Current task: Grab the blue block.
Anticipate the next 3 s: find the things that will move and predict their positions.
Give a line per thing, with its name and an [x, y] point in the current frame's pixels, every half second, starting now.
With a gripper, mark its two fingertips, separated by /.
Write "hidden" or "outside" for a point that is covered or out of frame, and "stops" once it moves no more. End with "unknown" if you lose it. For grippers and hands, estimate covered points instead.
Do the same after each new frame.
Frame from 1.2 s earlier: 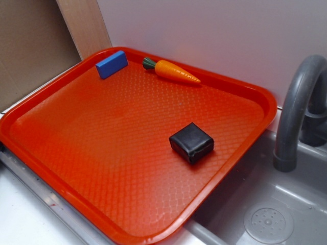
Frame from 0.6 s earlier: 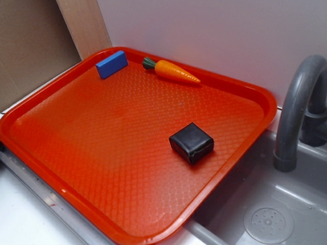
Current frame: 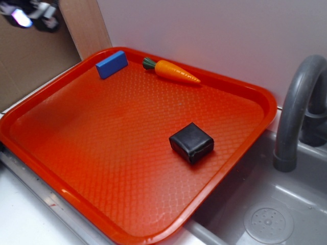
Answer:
blue rectangular block: [112, 64] [112, 64] [112, 64] [112, 64] [111, 65] [97, 51] [54, 21]
robot's right gripper: [23, 24]/[47, 26] [67, 44]/[90, 47] [87, 59]/[109, 64] [94, 66]/[116, 71] [98, 67]/[111, 70] [87, 58]/[100, 63] [42, 26]/[55, 29]

